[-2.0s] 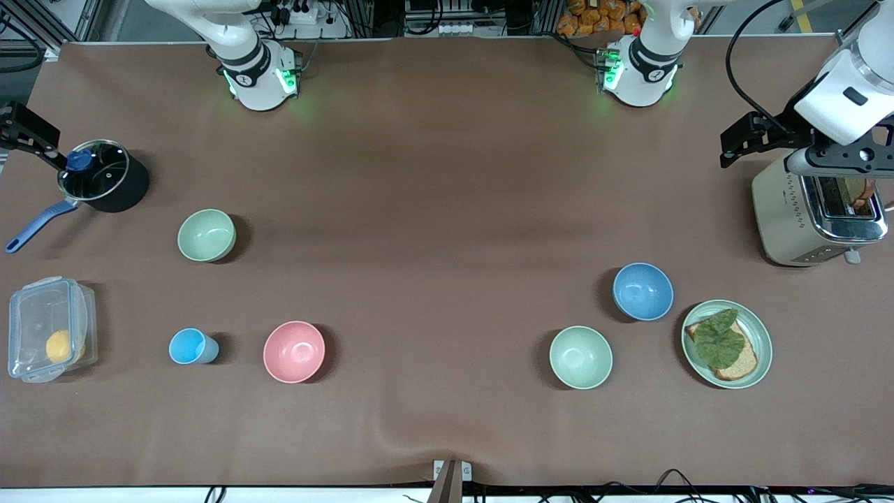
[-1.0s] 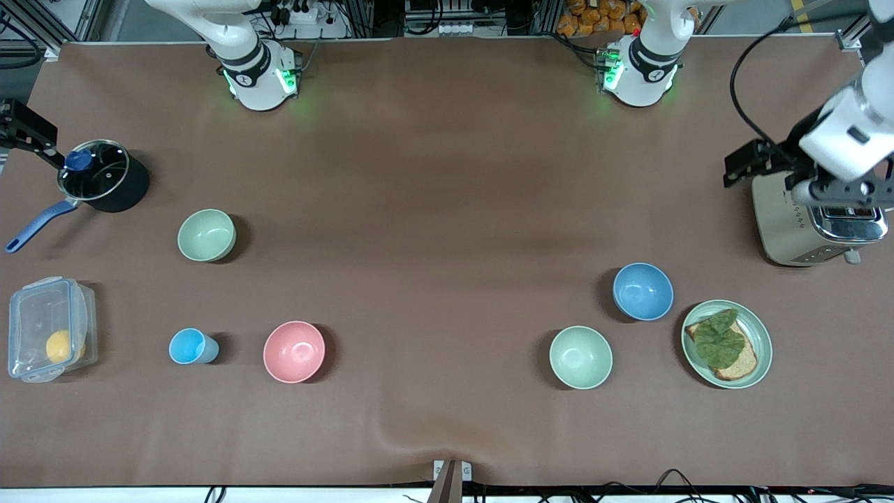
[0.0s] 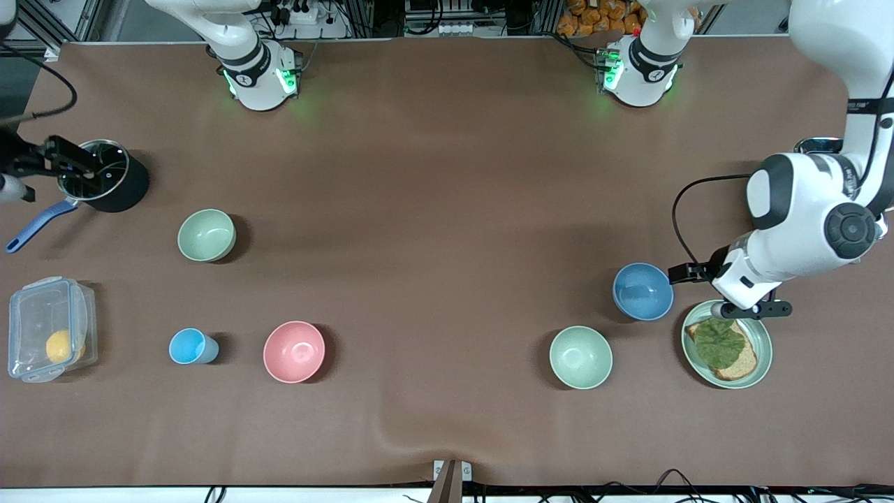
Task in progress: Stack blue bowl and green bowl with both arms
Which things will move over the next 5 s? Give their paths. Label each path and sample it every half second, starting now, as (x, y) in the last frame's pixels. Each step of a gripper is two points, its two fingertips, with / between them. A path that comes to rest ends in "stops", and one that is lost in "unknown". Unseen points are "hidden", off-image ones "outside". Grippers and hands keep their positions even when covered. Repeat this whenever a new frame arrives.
green bowl: (207, 235) (207, 235) (207, 235) (207, 235) (207, 235) (207, 235) (210, 234) (216, 231) (266, 236) (346, 228) (411, 213)
blue bowl: (643, 291) (643, 291) (643, 291) (643, 291) (639, 296) (660, 302) (666, 309) stops
robot's left gripper: (673, 281)/(713, 279) (656, 286)/(693, 285) (645, 292)/(681, 290) (646, 294)/(670, 293) (660, 297)/(662, 297) (686, 304)/(688, 304) (692, 306)/(693, 305) (687, 306)/(689, 306) stops
robot's right gripper: (36, 196)/(96, 183) (91, 239)/(139, 227) (113, 242)/(152, 236) (136, 236)/(171, 233) (148, 239)/(180, 236) (170, 236)/(190, 235) (184, 236)/(188, 236) (192, 233)/(193, 233) (242, 234)/(243, 234) (323, 222)/(325, 222) (389, 207)/(390, 208)

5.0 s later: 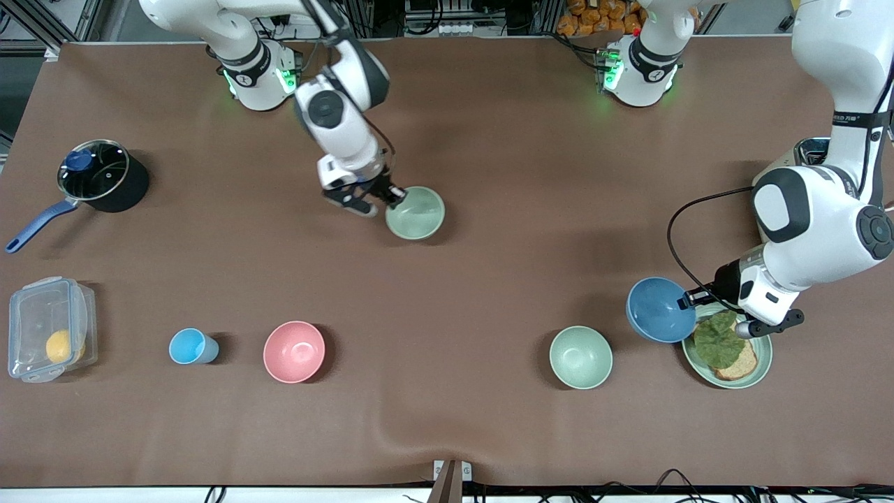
green bowl: (415, 212) (434, 204) stops
blue bowl: (661, 310) (655, 308) (607, 290) (501, 247) (459, 218) (437, 205) stops
robot's left gripper: (682, 305)/(683, 305) (680, 305)/(682, 305) (627, 293)/(629, 292) (522, 239)/(524, 238) (482, 210)/(484, 209) (460, 199)/(462, 198) (448, 200)/(453, 198) (451, 218)/(483, 206) (529, 257)/(569, 240) (624, 263)/(669, 252) (661, 227)/(714, 221)
robot's right gripper: (393, 206)/(394, 206) (413, 195)/(414, 196) (406, 192)/(421, 201) (383, 195)/(410, 218) (369, 210)/(384, 242) (381, 216)/(390, 250) (392, 210)/(398, 242) (394, 209)/(400, 243) (394, 209)/(400, 242) (353, 211)/(364, 245) (276, 207)/(296, 241)

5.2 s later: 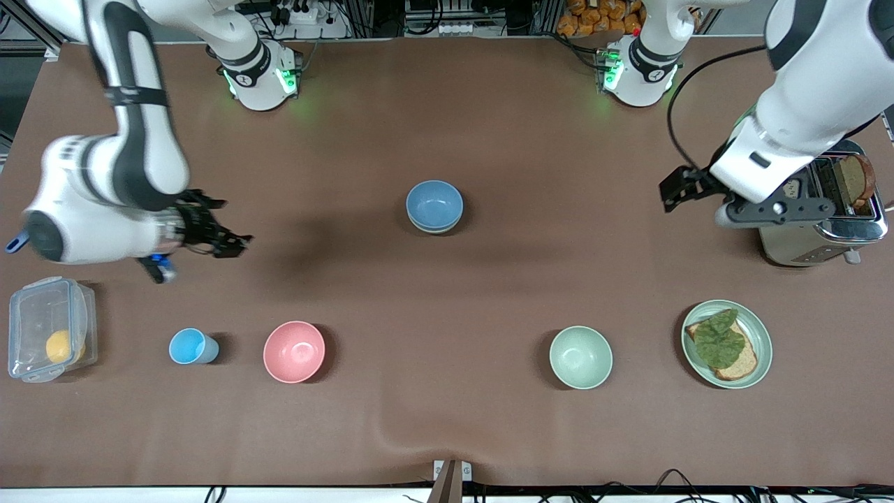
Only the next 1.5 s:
robot's left gripper: (668, 209)/(722, 207) (722, 183)/(782, 187) (733, 165)/(796, 168) (733, 165)/(796, 168)
robot's right gripper: (227, 205)/(251, 237) (136, 202)/(170, 227) (79, 201)/(115, 221) (51, 195)/(100, 207)

